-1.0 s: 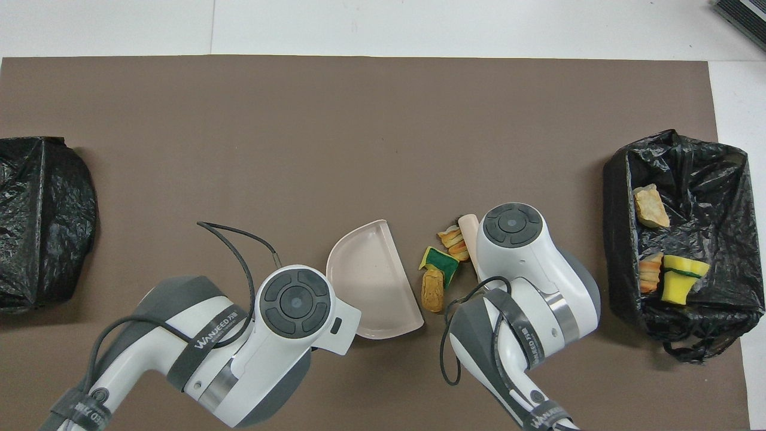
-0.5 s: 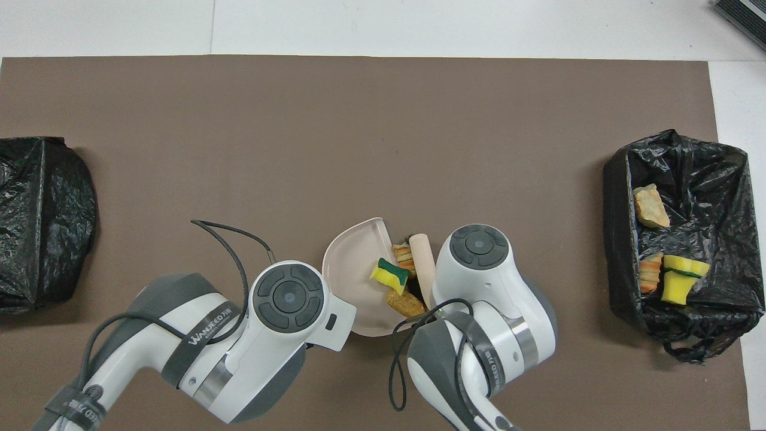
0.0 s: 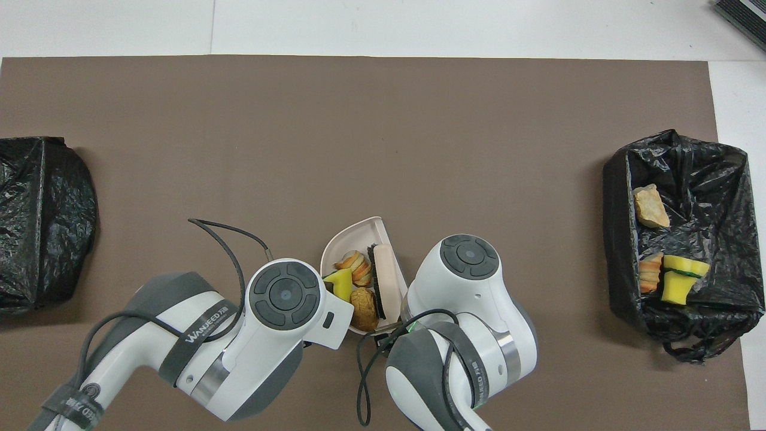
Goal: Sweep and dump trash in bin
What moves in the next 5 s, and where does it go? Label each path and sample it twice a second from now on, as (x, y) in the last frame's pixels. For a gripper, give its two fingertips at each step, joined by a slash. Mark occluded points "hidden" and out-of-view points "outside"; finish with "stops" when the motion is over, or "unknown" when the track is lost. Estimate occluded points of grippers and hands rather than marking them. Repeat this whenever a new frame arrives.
beige dustpan: (353, 281) (342, 274) (306, 262) (218, 227) (117, 200) (29, 201) (0, 223) hidden hidden hidden (69, 226)
beige hand brush: (394, 316) (442, 304) (505, 295) (557, 285) (575, 285) (548, 296) (470, 314) (394, 336) (362, 347) (365, 354) (365, 356)
yellow and green sponge: (339, 284) (328, 276) (288, 265) (200, 233) (94, 212) (16, 206) hidden hidden (1, 263) (0, 263) hidden
striped croissant piece: (354, 267) (347, 260) (312, 248) (231, 213) (127, 188) (49, 180) hidden hidden (22, 249) (22, 249) hidden
brown oval bread roll: (363, 308) (356, 303) (318, 294) (234, 262) (136, 237) (40, 243) (0, 272) hidden (11, 289) stops
robot's left gripper: (292, 315)/(286, 299) (283, 300)/(279, 284) (229, 284)/(227, 266) (127, 253)/(123, 235) (15, 245)/(6, 227) outside outside outside outside outside outside
robot's right gripper: (409, 350)/(397, 353) (461, 338)/(448, 342) (522, 328)/(508, 331) (576, 316)/(563, 318) (587, 313)/(574, 313) (575, 326)/(562, 327) (477, 348)/(464, 348) (392, 373)/(379, 373) (370, 379)/(357, 379) (376, 388)/(364, 389) (381, 387)/(358, 390)

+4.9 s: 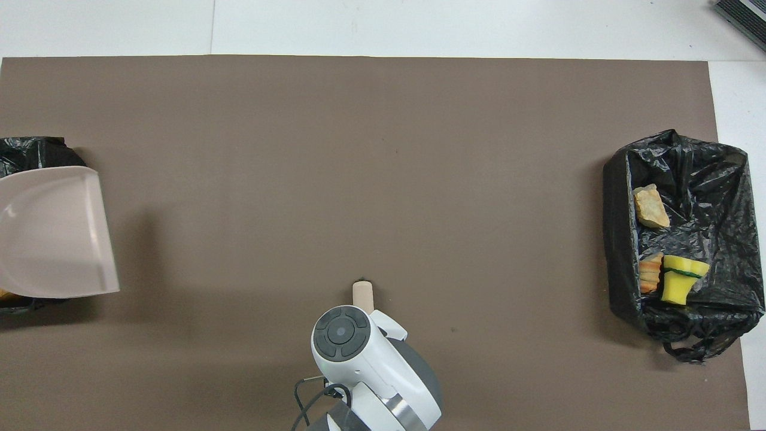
beige dustpan: (29, 233) (188, 204) (297, 180) (360, 188) (383, 202) stops
robot's left gripper: outside (110, 254)/(100, 239) (269, 238)/(253, 232) (365, 238)/(349, 238) (391, 255)/(376, 256) (390, 252)/(354, 254) (283, 233)/(234, 236) (194, 240)/(146, 239) (112, 258)/(57, 254) (16, 246)/outside (13, 217)/outside
robot's right gripper: (378, 388)/(362, 390) (388, 380)/(341, 387) (432, 344)/(381, 352) (506, 309)/(454, 320) (585, 270)/(534, 283) (658, 238)/(603, 250) (727, 222)/(665, 227) (751, 224)/(688, 226) (765, 228)/(697, 225) (750, 228)/(684, 223) (748, 220)/(681, 214)

